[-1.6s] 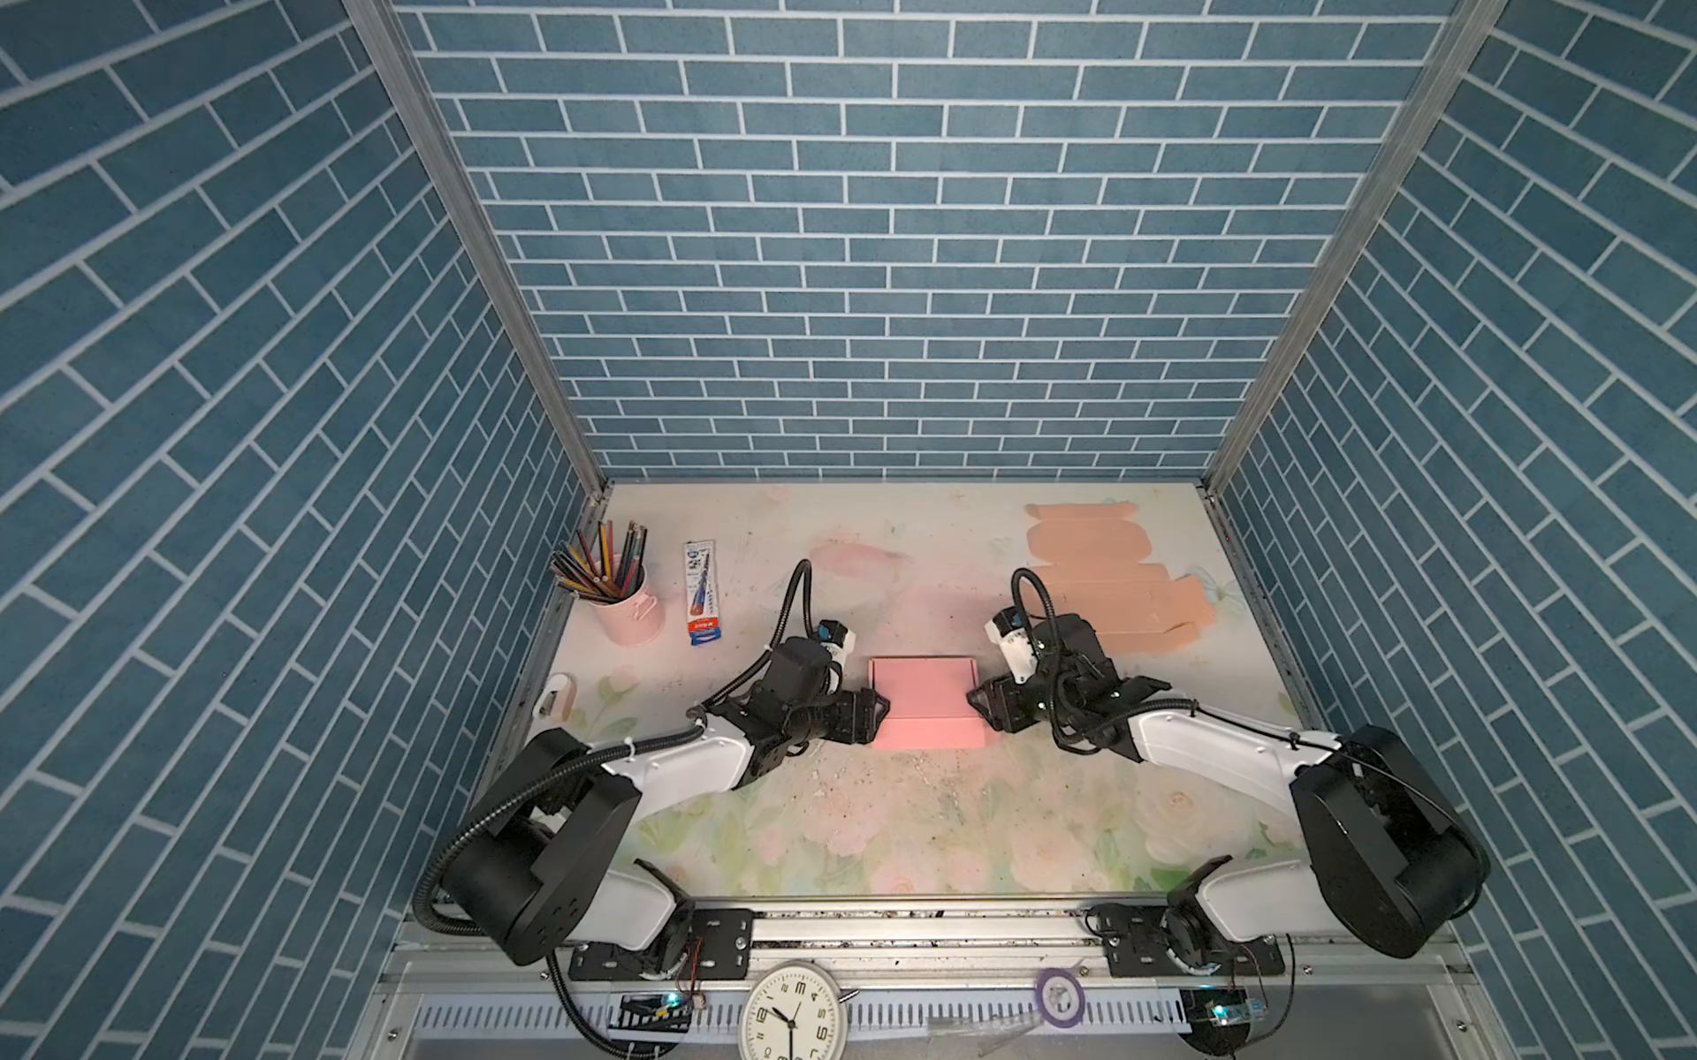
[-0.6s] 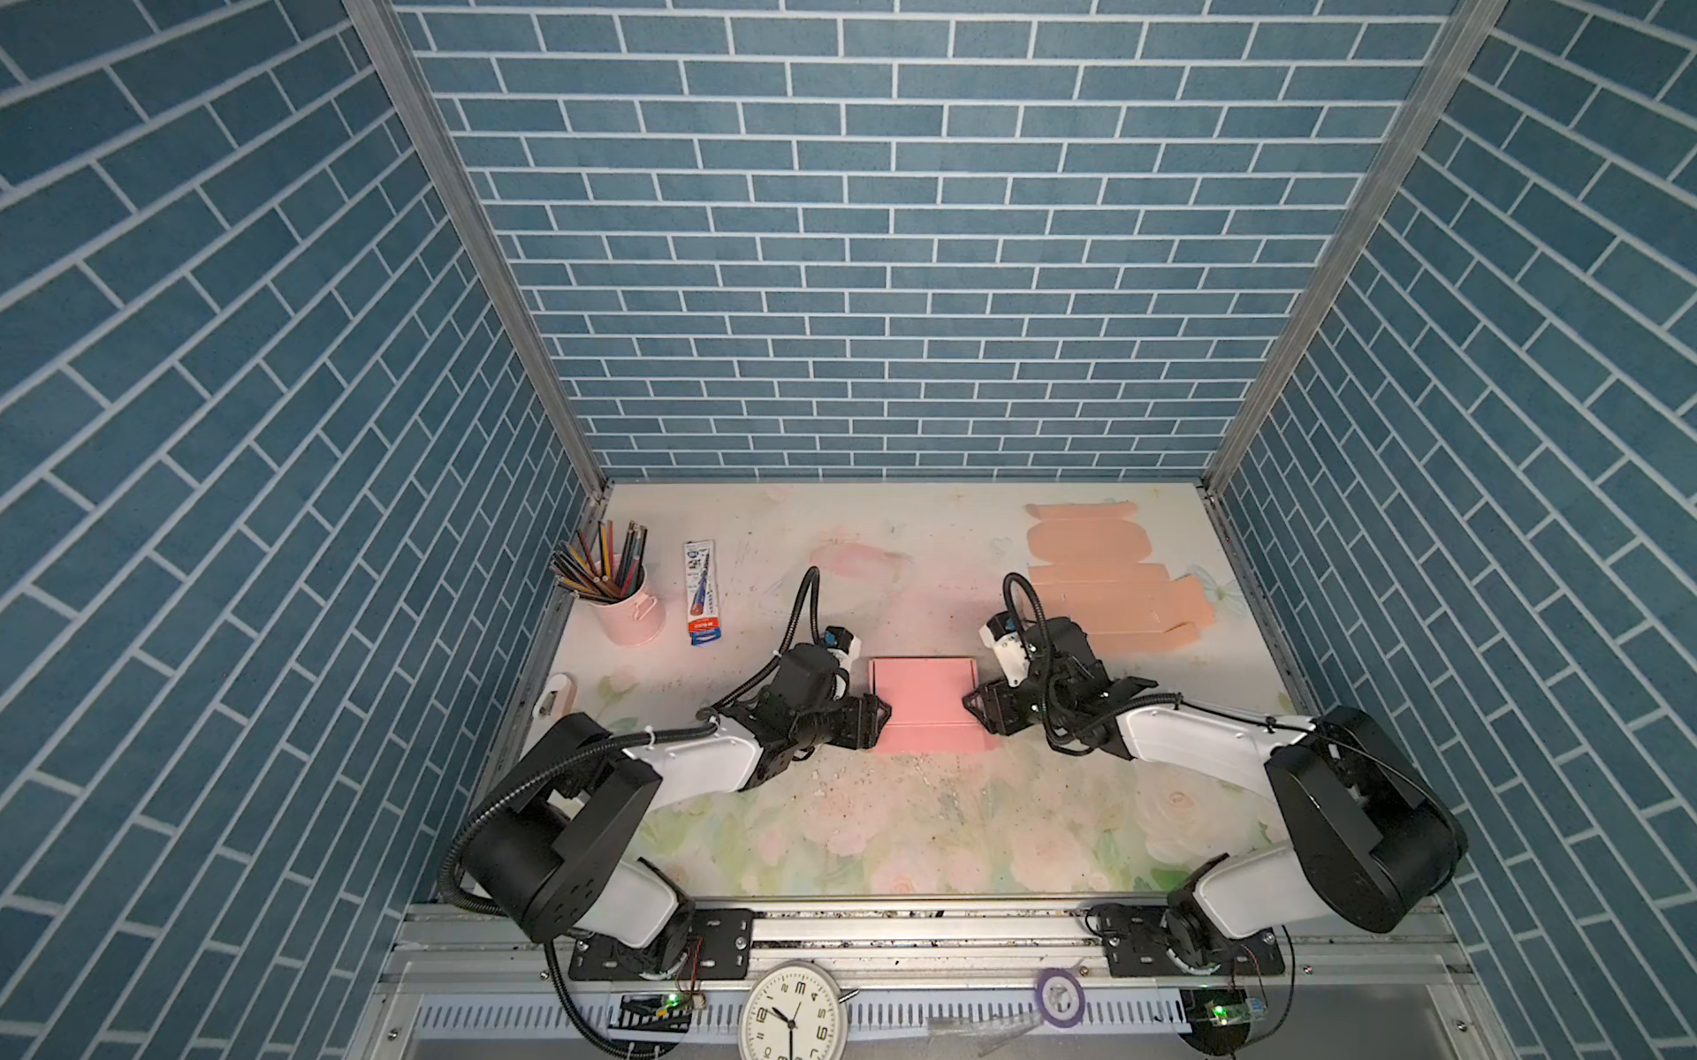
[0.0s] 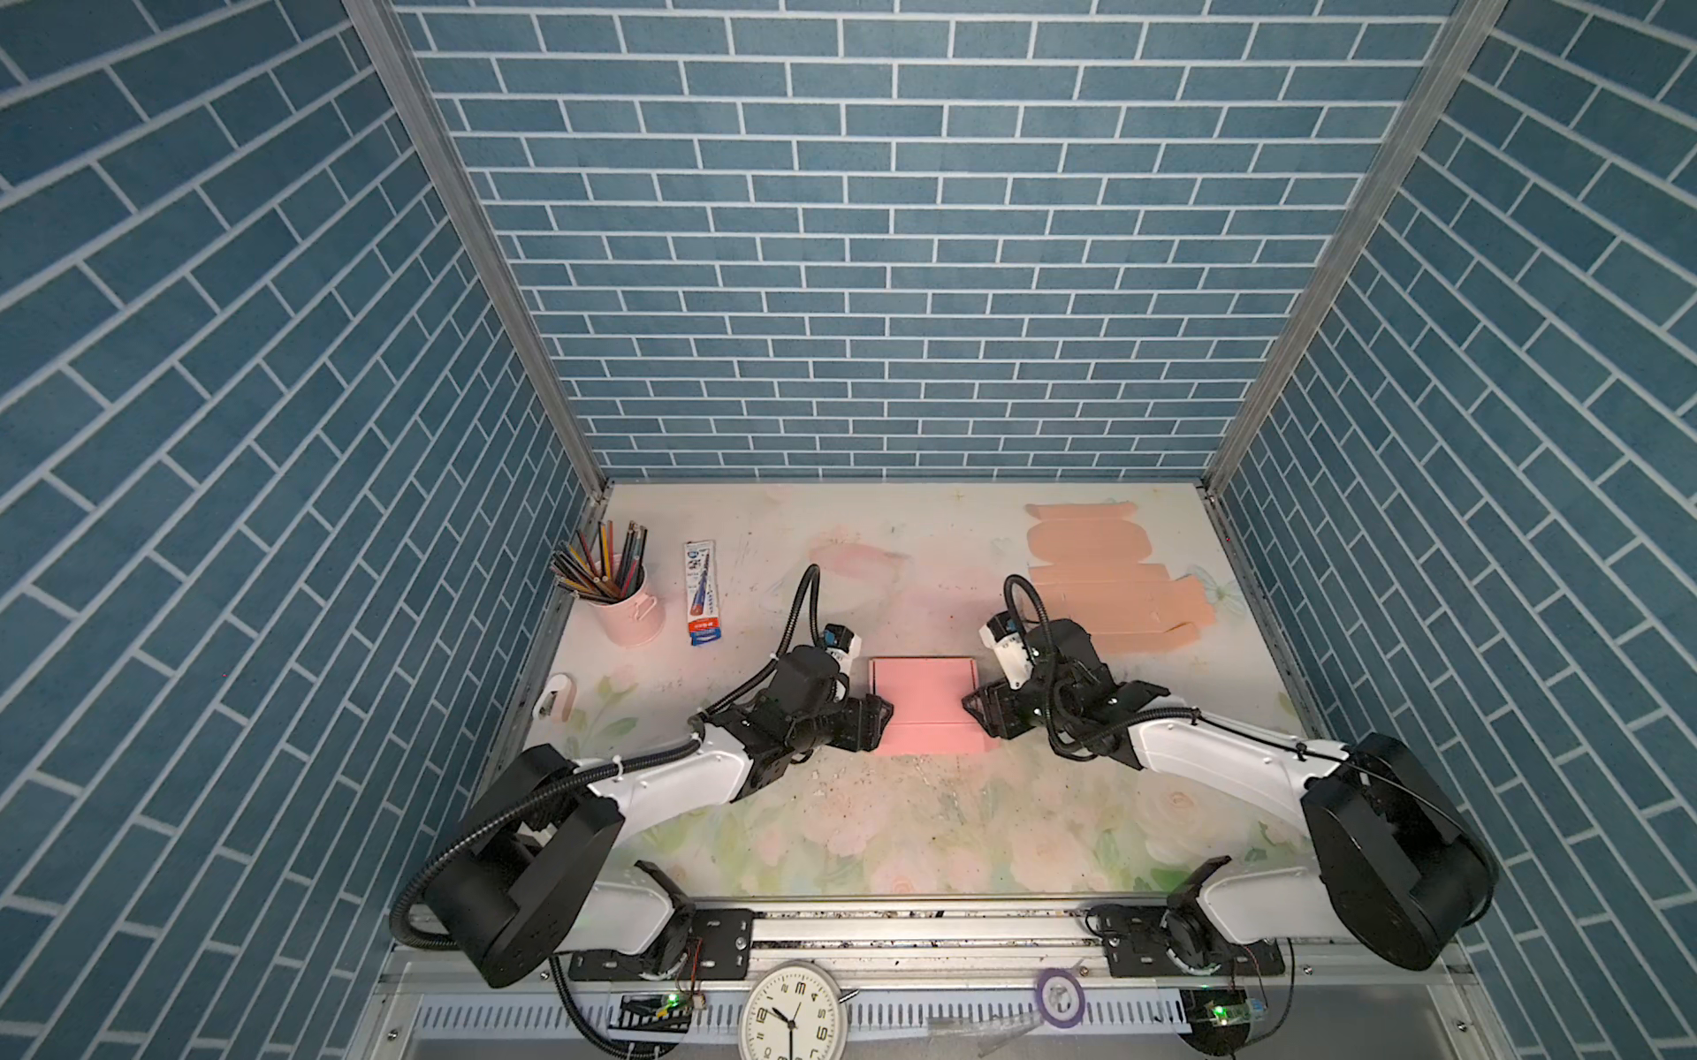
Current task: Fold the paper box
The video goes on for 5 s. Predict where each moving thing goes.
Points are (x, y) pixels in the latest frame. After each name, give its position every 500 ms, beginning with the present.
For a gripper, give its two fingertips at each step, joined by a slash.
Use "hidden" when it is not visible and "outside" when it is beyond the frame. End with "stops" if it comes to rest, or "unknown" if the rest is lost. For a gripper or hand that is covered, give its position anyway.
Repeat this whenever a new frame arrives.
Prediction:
robot's left gripper: (849, 700)/(892, 710) (848, 727)/(891, 740) (855, 734)/(897, 747) (861, 738)/(901, 751) (868, 742)/(908, 755) (872, 745)/(911, 758) (874, 746)/(911, 759) (874, 748)/(907, 759) (872, 749)/(903, 759) (870, 741)/(902, 751) (863, 695)/(896, 704)
robot's right gripper: (964, 703)/(992, 691) (968, 736)/(998, 723) (964, 745)/(994, 732) (961, 745)/(991, 732) (952, 754)/(982, 740) (950, 758)/(980, 744) (952, 757)/(980, 744) (954, 754)/(982, 742) (959, 754)/(986, 743) (962, 749)/(989, 737) (962, 741)/(990, 729)

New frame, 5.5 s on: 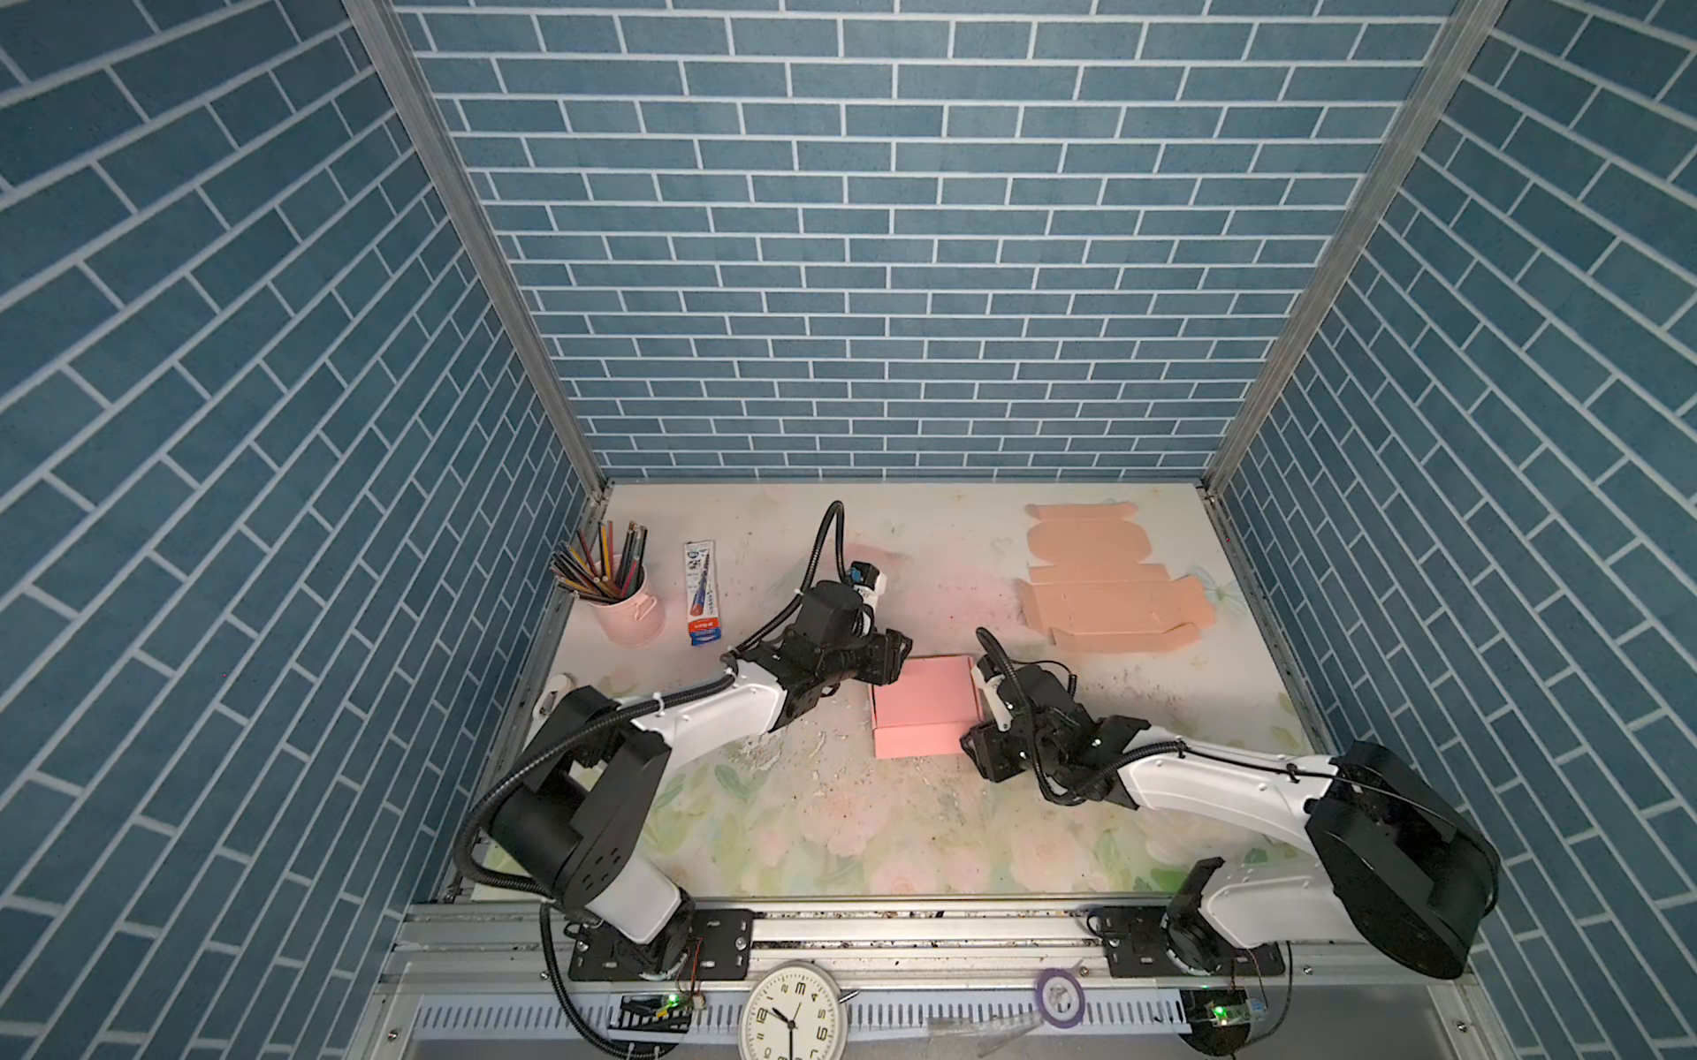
robot's left gripper: (876, 635)/(909, 643) (879, 640)/(911, 647) (875, 658)/(906, 665) (871, 673)/(901, 680) (871, 680)/(899, 685) (870, 686)/(897, 691) (866, 690)/(893, 695) (863, 702)/(890, 708) (866, 719)/(893, 725) (874, 734)/(901, 740) (877, 740)/(905, 746)

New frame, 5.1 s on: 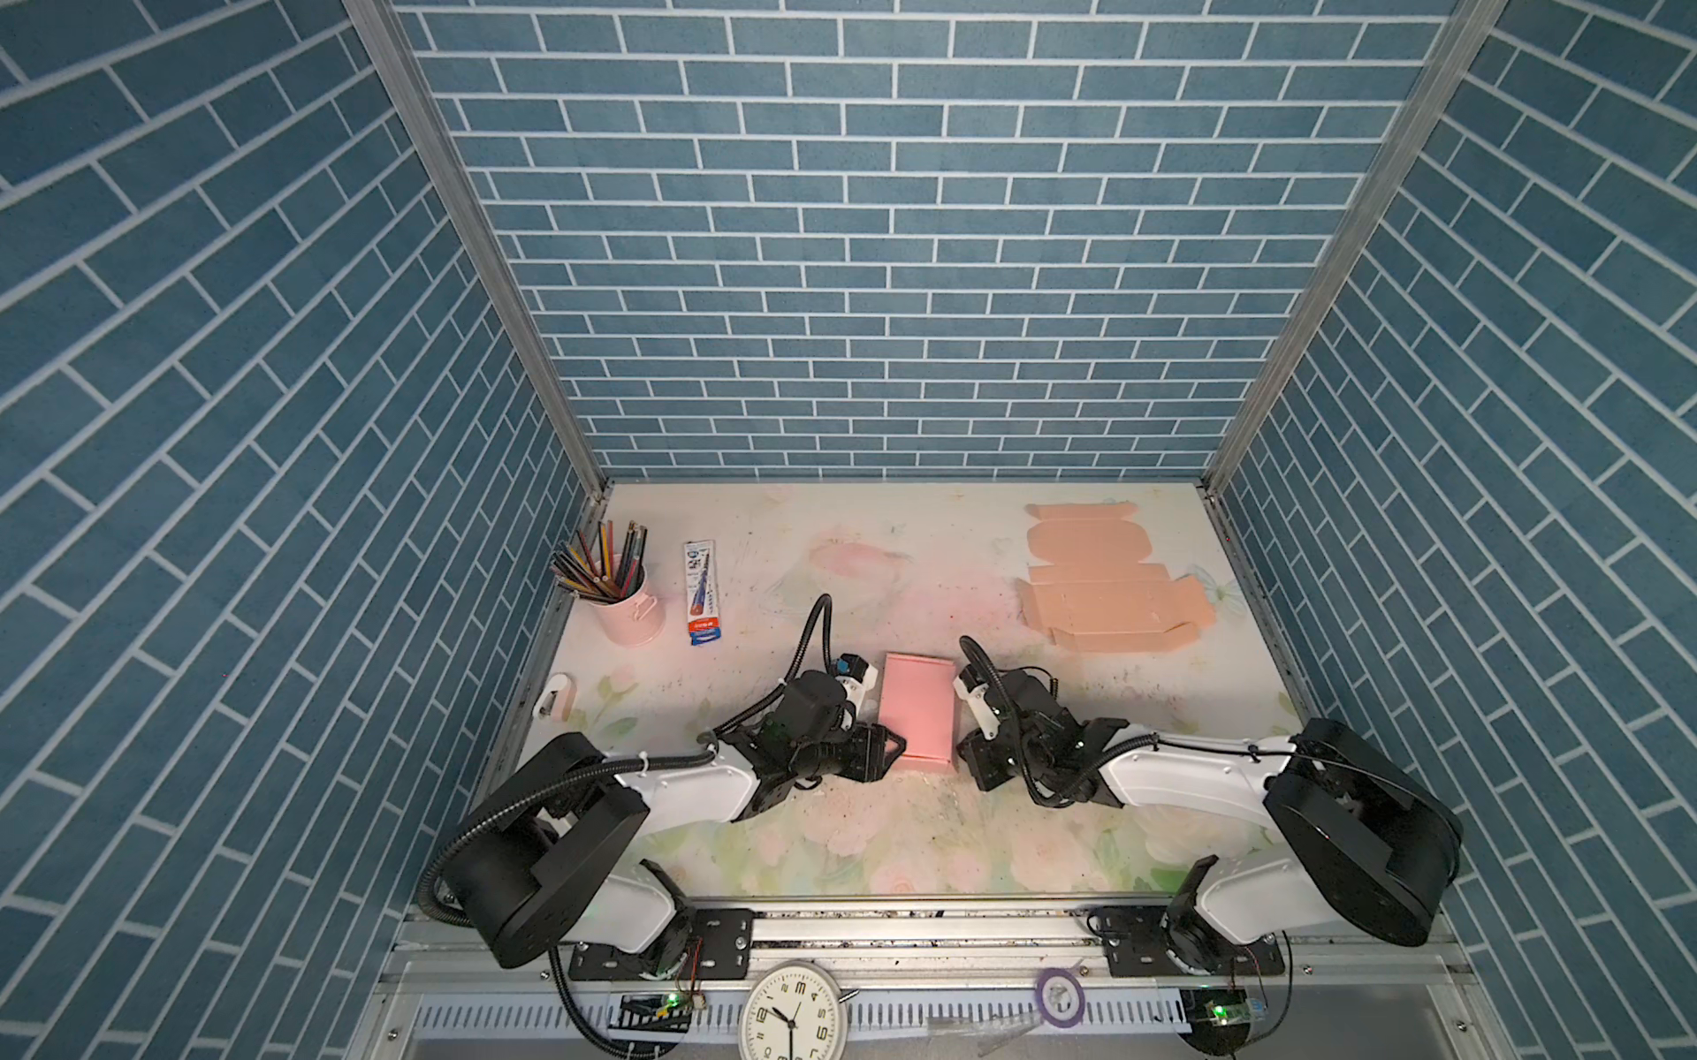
robot's left gripper: (878, 740)/(905, 747) (875, 748)/(902, 755) (858, 723)/(891, 727) (865, 696)/(897, 698) (875, 692)/(905, 693) (882, 692)/(910, 693) (881, 693)/(909, 694) (862, 703)/(899, 705) (866, 740)/(905, 746) (876, 748)/(912, 755) (877, 753)/(913, 758)
robot's right gripper: (957, 751)/(964, 748) (958, 745)/(965, 742) (982, 713)/(988, 712) (969, 687)/(971, 686) (960, 686)/(962, 685) (953, 684)/(955, 684) (949, 687)/(951, 686) (968, 709)/(974, 708) (962, 746)/(967, 744) (954, 758)/(958, 757) (948, 753)/(952, 751)

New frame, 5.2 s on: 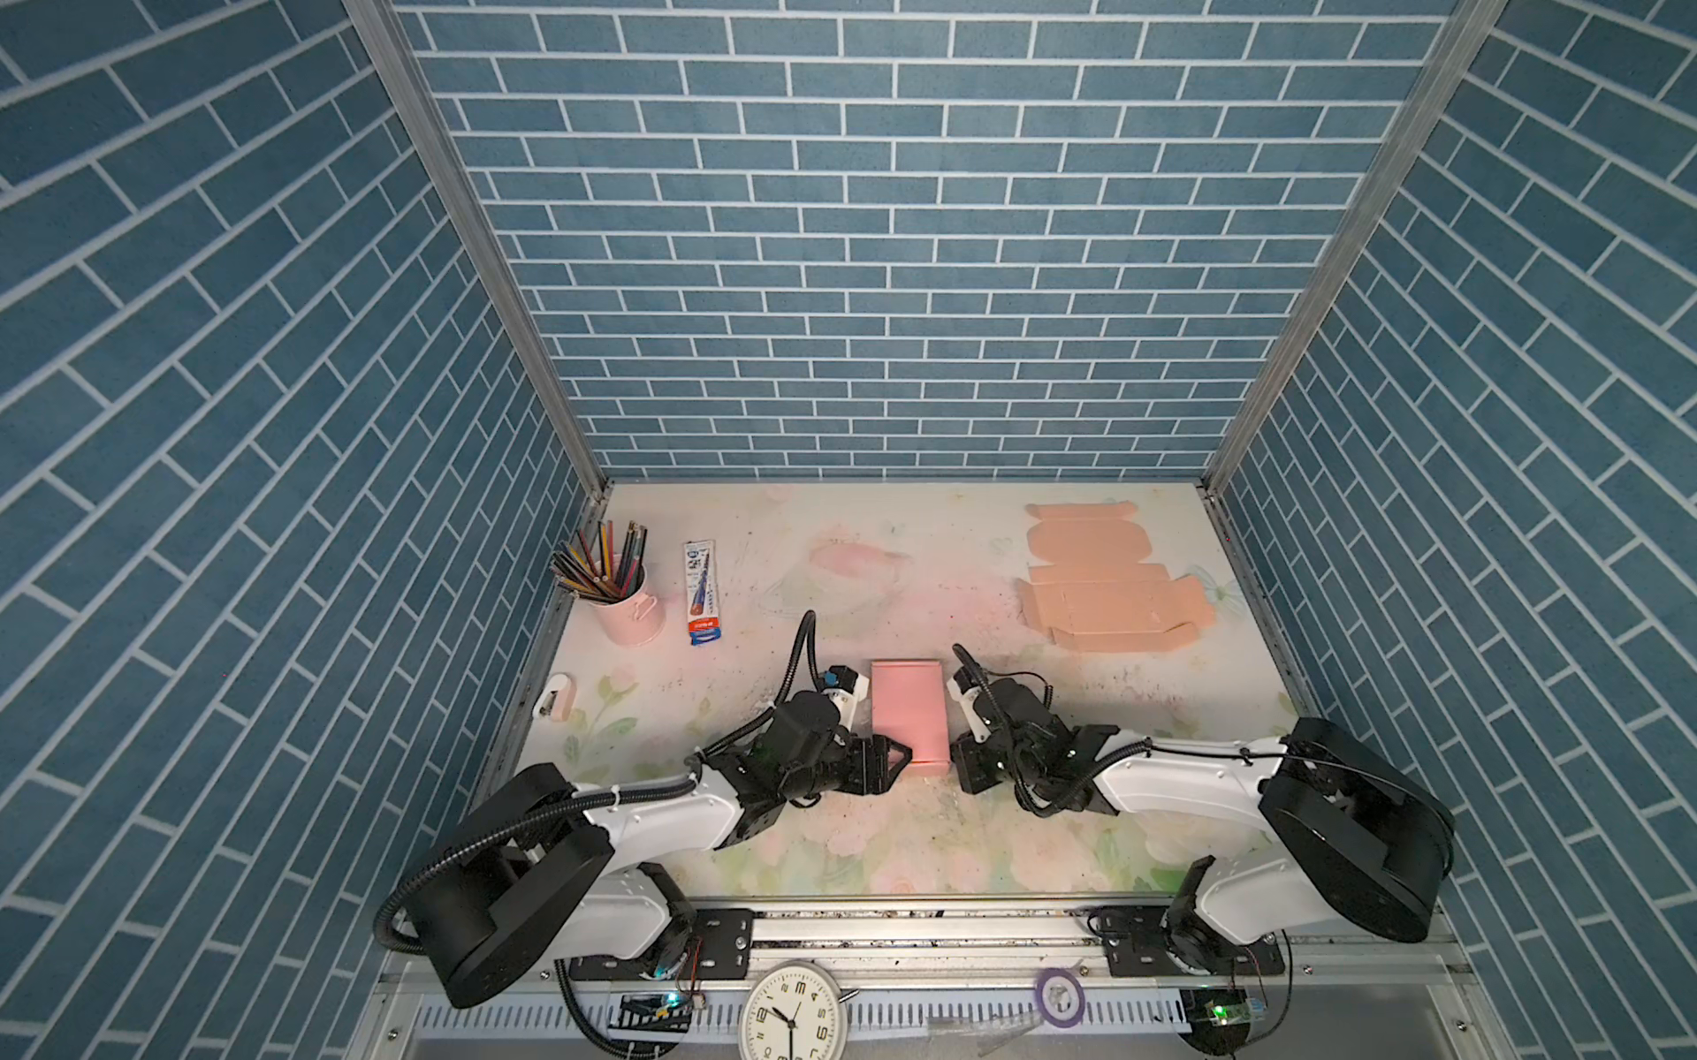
pink paper box: (909, 718) (907, 718) (907, 718) (907, 718) (907, 718) (907, 715) (905, 711) (896, 690) (883, 656) (872, 620) (867, 594)
robot's left gripper: (875, 751)/(911, 756) (849, 739)/(890, 740) (849, 745)/(891, 754) (873, 794)/(910, 811) (878, 783)/(915, 799) (868, 760)/(902, 769) (867, 752)/(898, 758) (852, 721)/(884, 723) (841, 680)/(874, 676) (831, 647)/(863, 640) (825, 604)/(857, 596)
robot's right gripper: (947, 754)/(950, 752) (939, 766)/(946, 763) (941, 707)/(966, 700) (924, 648)/(951, 642) (913, 665)/(939, 658) (912, 669)/(936, 663) (923, 685)/(945, 679) (918, 675)/(941, 670) (905, 645)/(928, 640) (894, 615)/(916, 611) (892, 598)/(914, 596)

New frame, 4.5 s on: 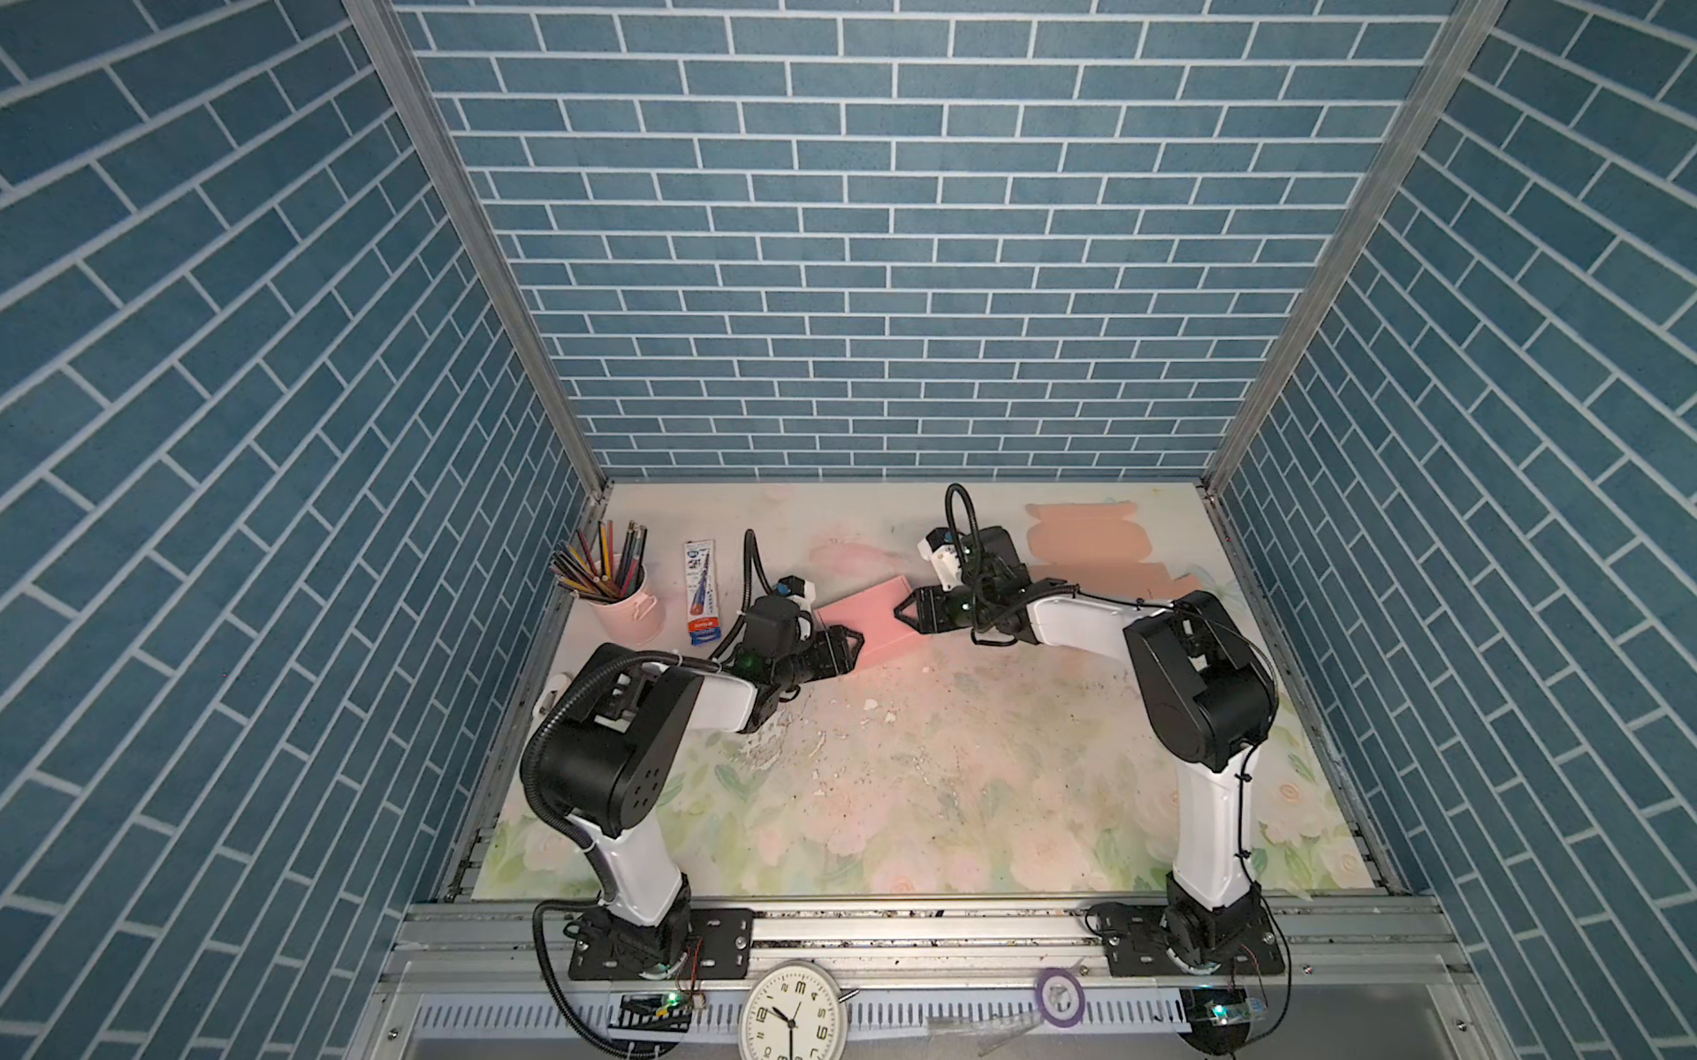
pink paper box: (872, 620) (867, 594) (867, 580) stops
robot's left gripper: (830, 645)/(862, 638) (825, 602)/(857, 594) (824, 583)/(855, 576) (820, 574)/(855, 565) (799, 579)/(839, 567) (815, 589)/(858, 582) (860, 658)/(904, 664) (853, 663)/(897, 669) stops
robot's right gripper: (893, 613)/(916, 610) (892, 596)/(914, 594) (889, 581)/(910, 579) (885, 581)/(909, 579) (893, 593)/(923, 591) (925, 587)/(957, 583) (992, 627)/(1029, 620) (1019, 622)/(1052, 613) (1033, 619)/(1043, 615) stops

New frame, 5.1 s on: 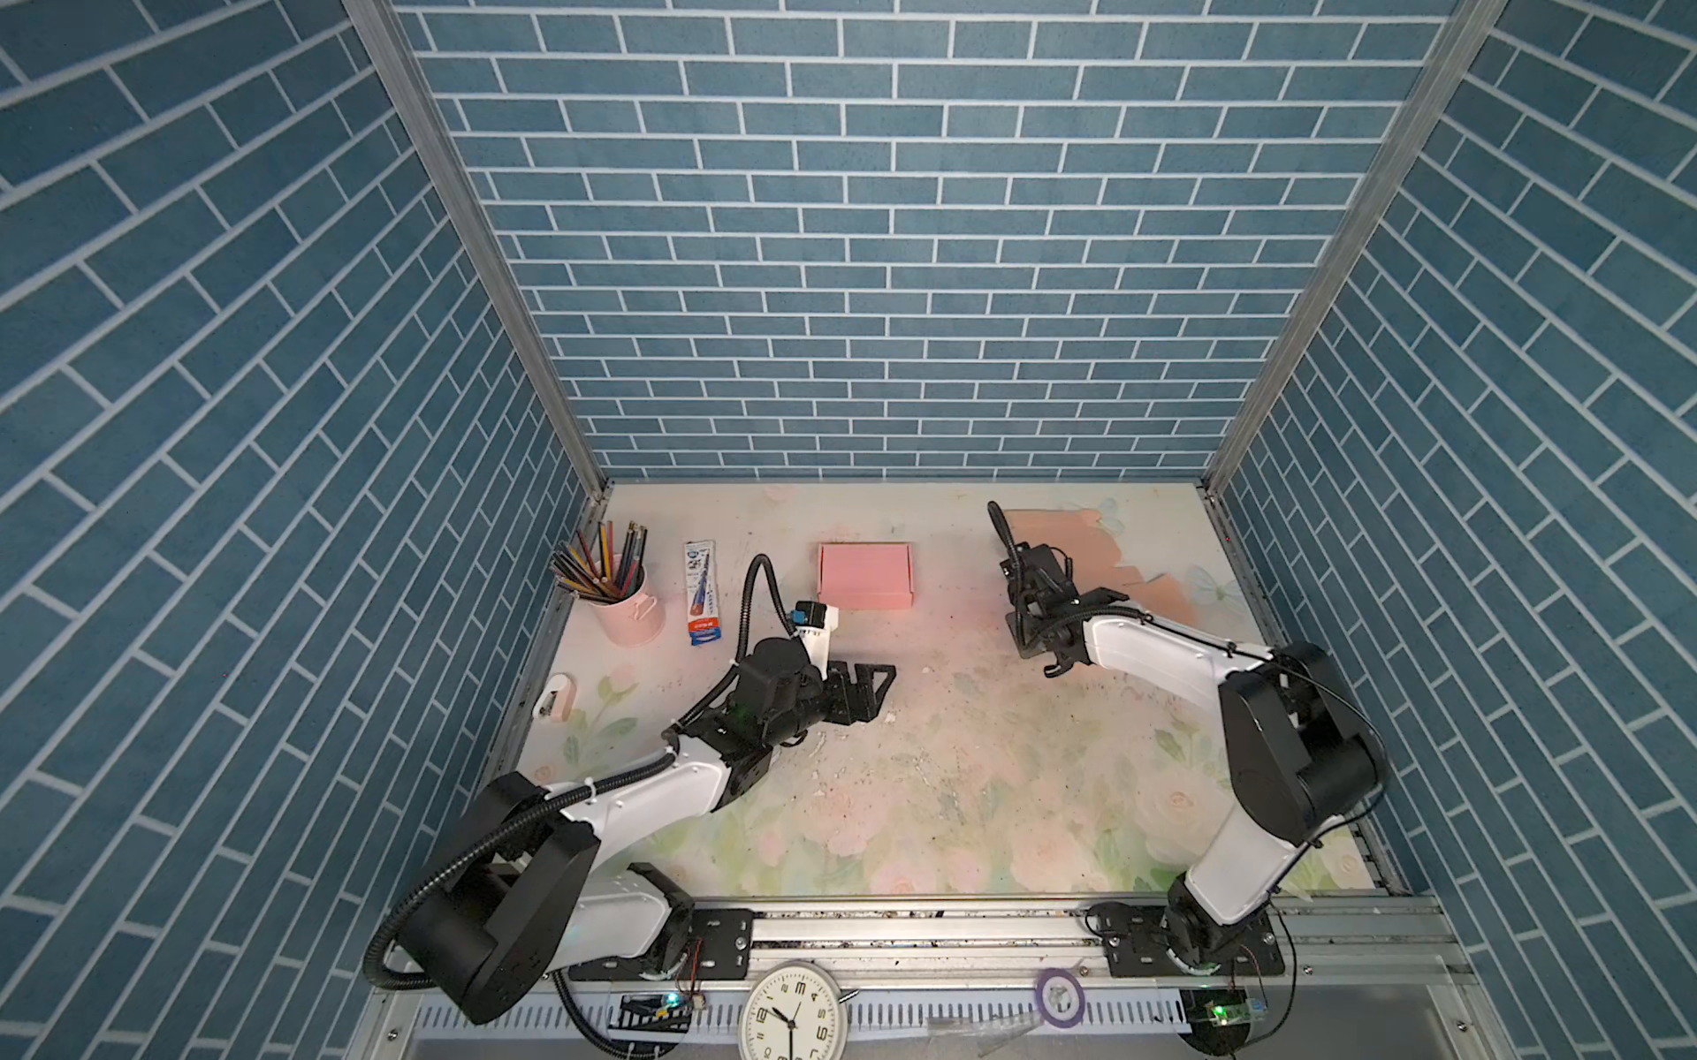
peach cardboard box blank: (1087, 580) (1036, 591) (985, 606) (932, 634) (897, 680) (892, 712) (894, 715) (894, 715) (894, 715) (902, 717) (915, 718)
robot's left gripper: (848, 666)/(893, 671) (826, 658)/(869, 656) (793, 646)/(834, 639) (766, 637)/(809, 627) (751, 627)/(799, 620) (767, 640)/(814, 634) (814, 667)/(861, 668) (848, 700)/(896, 710) (845, 722)/(892, 733) (858, 734)/(904, 746) (886, 758)/(931, 768)
robot's right gripper: (1042, 621)/(1044, 620) (1024, 627)/(1025, 626) (996, 661)/(998, 660) (968, 701)/(969, 700) (926, 752)/(927, 750) (911, 805)/(918, 777) (929, 741)/(960, 707) (970, 728)/(1011, 717) (983, 733)/(1023, 728) stops

